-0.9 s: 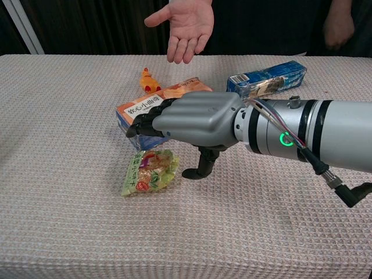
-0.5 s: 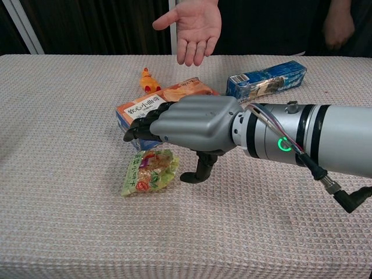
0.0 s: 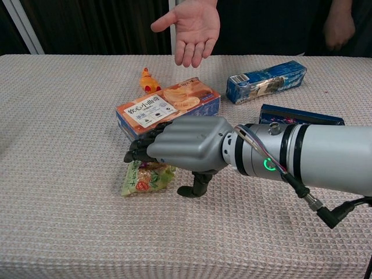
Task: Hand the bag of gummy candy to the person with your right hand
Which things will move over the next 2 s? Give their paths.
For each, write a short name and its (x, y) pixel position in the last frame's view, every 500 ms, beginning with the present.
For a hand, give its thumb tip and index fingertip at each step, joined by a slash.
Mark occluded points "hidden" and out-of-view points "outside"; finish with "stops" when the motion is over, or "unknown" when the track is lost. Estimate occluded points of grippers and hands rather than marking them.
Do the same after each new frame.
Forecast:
green bag of gummy candy: (150, 172) (155, 169) (167, 115) (198, 32) (224, 24)
silver five-fingered robot hand: (178, 191)/(126, 160) (172, 179)/(138, 159) (175, 122)/(153, 105) (201, 41)/(184, 20) (224, 31)/(213, 13)
human hand on the left: (152, 27)/(178, 64) (153, 30)/(180, 67) (154, 32)/(181, 70) (157, 34)/(186, 67) (160, 34)/(194, 62)

